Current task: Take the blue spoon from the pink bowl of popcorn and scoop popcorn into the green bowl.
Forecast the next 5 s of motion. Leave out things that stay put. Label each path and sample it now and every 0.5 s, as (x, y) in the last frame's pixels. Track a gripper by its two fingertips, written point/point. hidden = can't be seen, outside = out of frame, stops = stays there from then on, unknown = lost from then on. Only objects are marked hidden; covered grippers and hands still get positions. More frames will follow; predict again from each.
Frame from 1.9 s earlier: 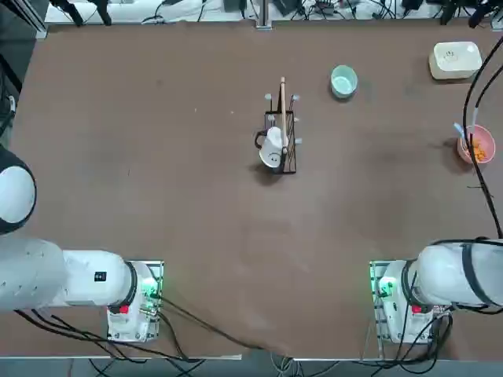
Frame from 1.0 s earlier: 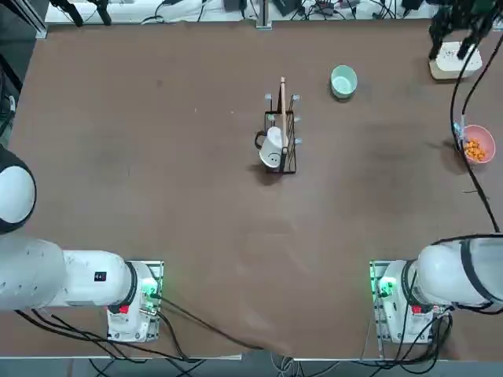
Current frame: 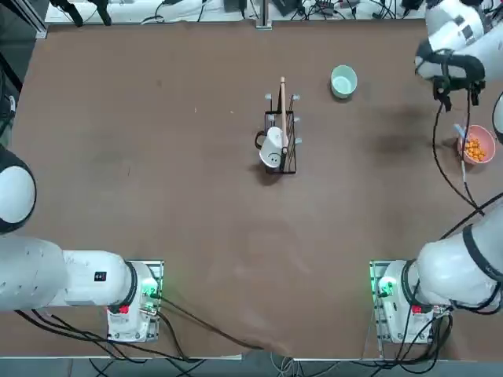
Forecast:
right gripper: (448, 110)/(475, 105) (449, 128)/(474, 125) (450, 130)/(472, 126) (453, 134)/(472, 130) (456, 133)/(470, 130) (459, 133)/(468, 131) (461, 134)/(467, 132) (460, 125)/(465, 123) (441, 99)/(445, 97) (411, 78)/(415, 76) (387, 69)/(390, 66)

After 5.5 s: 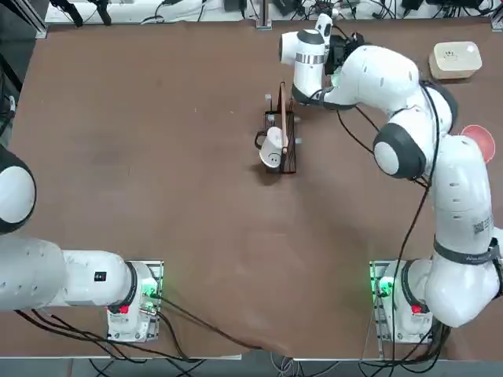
blue spoon: hidden hidden hidden hidden (341, 69) (367, 80) (393, 92) (429, 110) (475, 134) (474, 140) (467, 137)
right gripper: (362, 60)/(365, 57) (352, 61)/(355, 59) (341, 63)/(344, 60) (343, 57)/(347, 55) (342, 58)/(347, 57) (366, 69)/(372, 68) (390, 81)/(397, 79) (424, 96)/(430, 94) (466, 116)/(472, 115) (470, 128)/(477, 125) (461, 130)/(484, 125)

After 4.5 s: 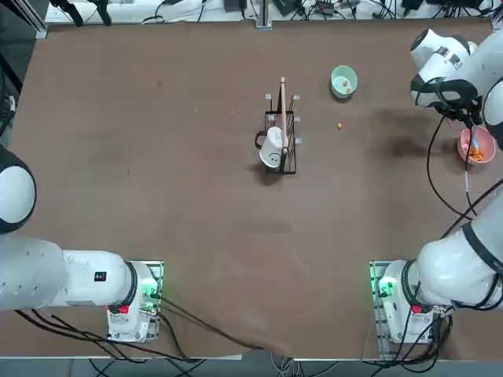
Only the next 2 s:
right gripper: (470, 128)/(477, 125) (461, 130)/(484, 125) (452, 94)/(477, 95) (444, 57)/(469, 65) (439, 38)/(465, 50)

